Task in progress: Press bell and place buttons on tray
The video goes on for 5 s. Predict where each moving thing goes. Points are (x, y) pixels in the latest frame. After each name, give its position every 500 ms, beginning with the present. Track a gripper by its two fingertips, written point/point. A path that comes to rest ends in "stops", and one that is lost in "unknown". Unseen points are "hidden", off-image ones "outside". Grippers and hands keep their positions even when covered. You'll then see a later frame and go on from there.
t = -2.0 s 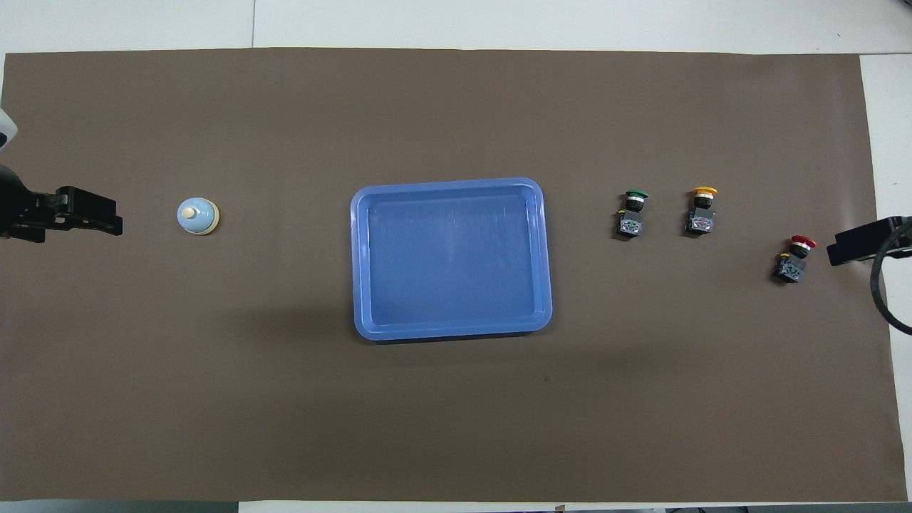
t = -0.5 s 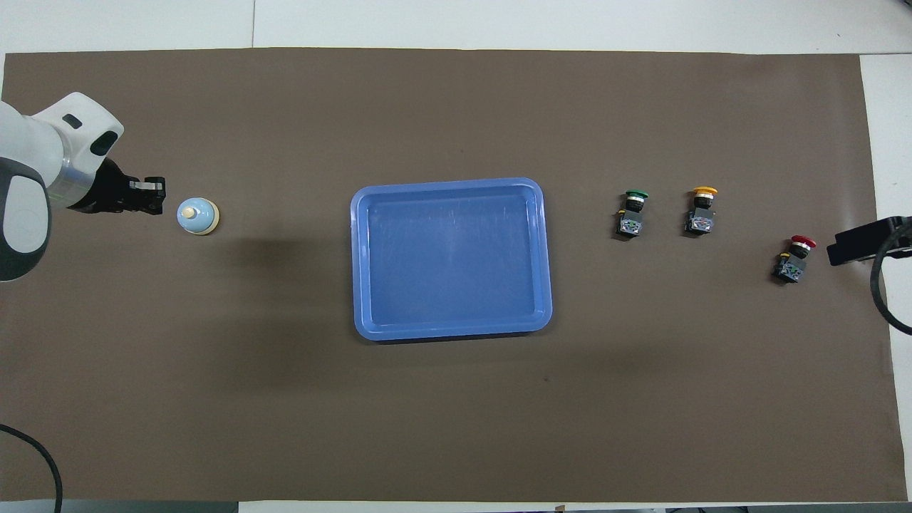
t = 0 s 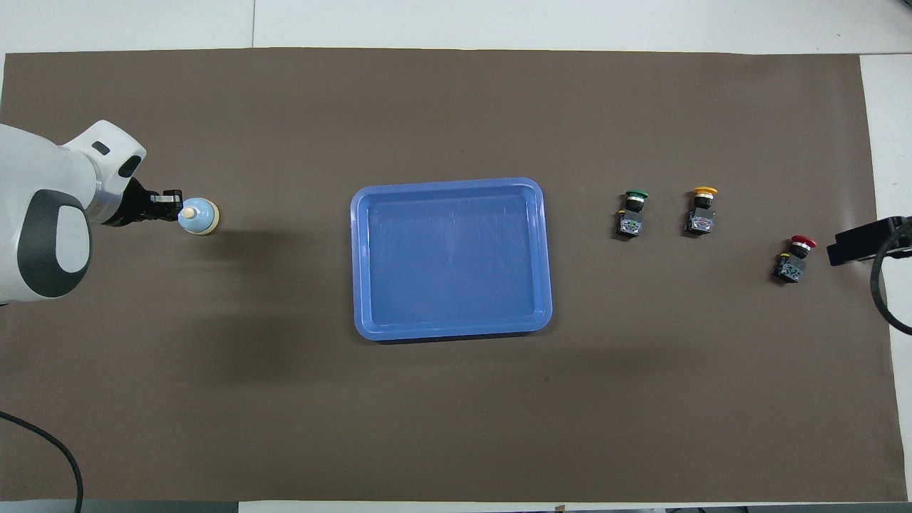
robot's left gripper: (168, 211)/(168, 211) (179, 208)/(179, 208) (178, 207)/(178, 207) (109, 218)/(54, 227) (73, 250)/outside stops
robot's right gripper: outside/(837, 254) outside/(838, 254) outside/(839, 254) outside/(842, 257) outside/(836, 257) (832, 252)/(751, 250) (734, 241)/(666, 231) (686, 207)/(628, 198) (661, 199)/(609, 191) (649, 204)/(599, 200) (649, 217)/(602, 214)

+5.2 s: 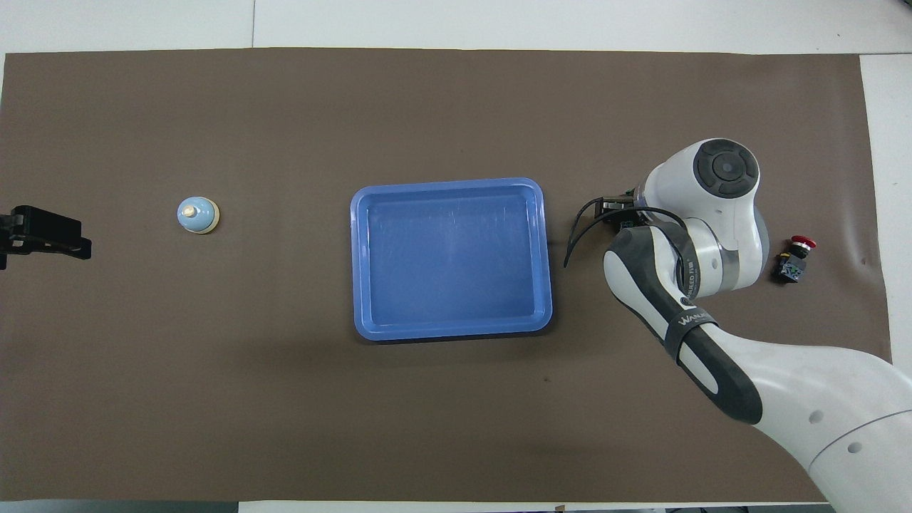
green-capped push button: (631, 214) (631, 214) (588, 218) hidden hidden hidden (502, 266) stops
robot's right gripper: (646, 218)/(605, 215) (634, 216)/(614, 214) (600, 202)/(578, 201) (506, 247)/(484, 251) (510, 261)/(490, 268) (514, 265)/(490, 273) (540, 248)/(491, 261) (657, 200)/(601, 199) (727, 205)/(674, 199) (730, 207)/(684, 200) (716, 207)/(679, 202)

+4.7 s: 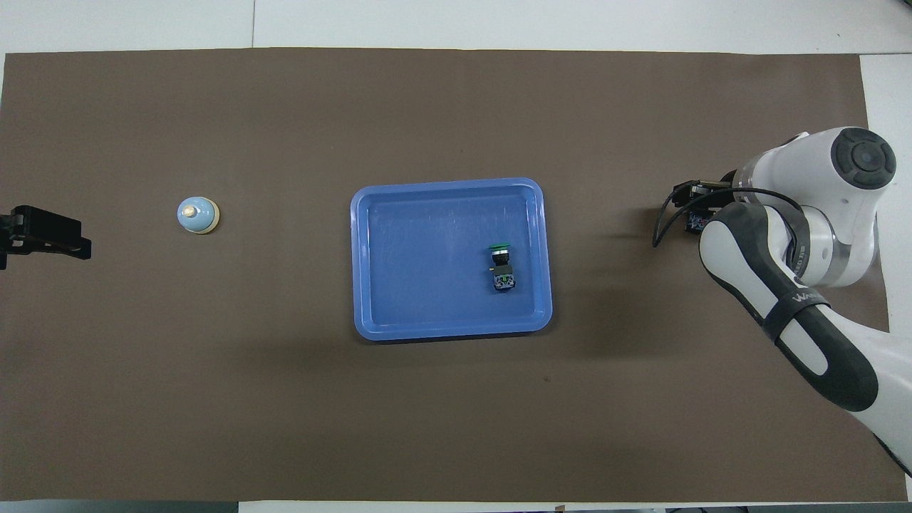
yellow-capped push button: (701, 209) (699, 209) (689, 204) (626, 206) (518, 237) (459, 254) hidden hidden (446, 259) stops
robot's right gripper: (725, 207)/(679, 200) (707, 209)/(683, 205) (701, 206)/(680, 203) (633, 186)/(609, 182) (523, 227)/(499, 225) (456, 253)/(434, 253) (456, 251)/(435, 251) (462, 256)/(435, 256) (502, 238)/(448, 231) (654, 194)/(595, 179) (765, 203)/(708, 184)

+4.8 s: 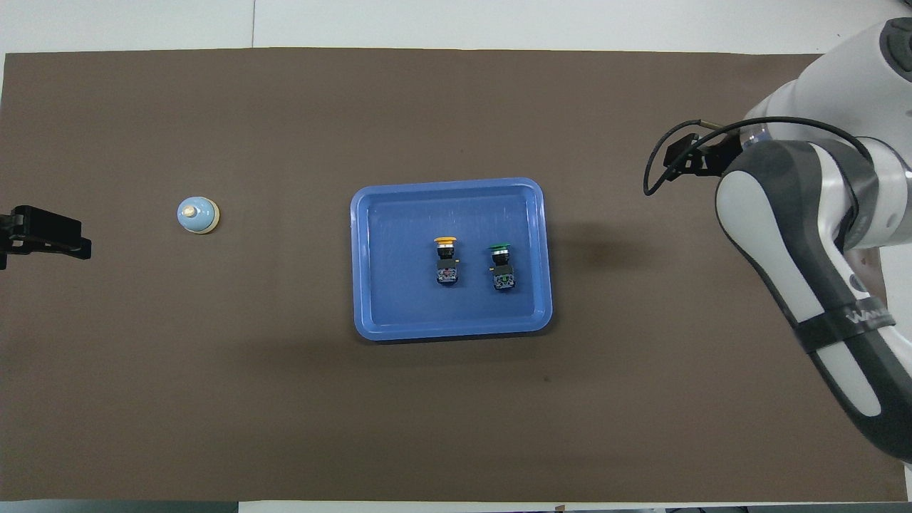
red-capped push button: hidden hidden (794, 259) (794, 259) (794, 259) (791, 257) (765, 244) (687, 216) (550, 234) hidden hidden
robot's right gripper: (732, 193)/(674, 174) (799, 225)/(744, 206) (811, 248)/(760, 231) (819, 262)/(770, 243) (819, 266)/(772, 247) (798, 264)/(774, 254) (781, 252)/(761, 245) (696, 219)/(674, 214) (549, 234)/(525, 233) (440, 263)/(417, 267) (419, 264)/(398, 271)

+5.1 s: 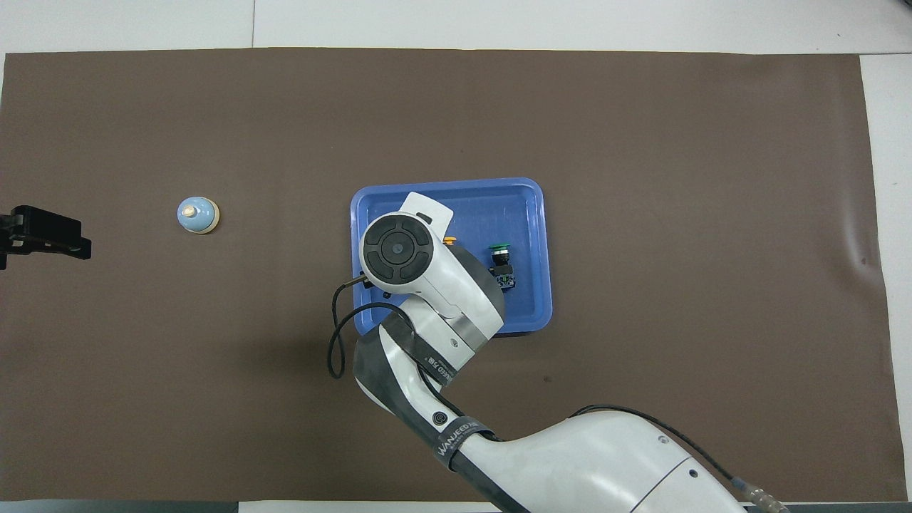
robot's left gripper: (77, 249)/outside (77, 249)/outside (77, 249)/outside (77, 251)/outside (132, 227)/(58, 236) (267, 210)/(211, 218) (195, 195)/(182, 198) (164, 189)/(163, 189) (179, 202)/(179, 202) (178, 209)/(177, 209) (167, 209)/(166, 209)
robot's right gripper: (418, 264)/(398, 271) (411, 269)/(391, 276) (428, 264)/(380, 281) (505, 226)/(447, 234) (676, 184)/(608, 187) (835, 192)/(760, 198) (901, 227)/(819, 233) outside/(855, 258) stops

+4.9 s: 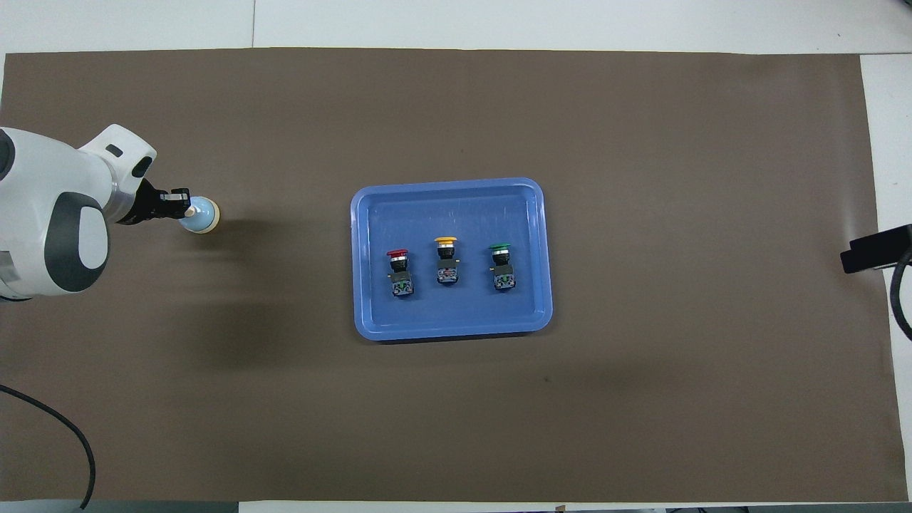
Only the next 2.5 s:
robot's left gripper: (173, 209)/(172, 209) (85, 204)/(56, 210) (36, 236)/outside (65, 242)/outside (83, 256)/(1, 262) (86, 256)/(4, 263)

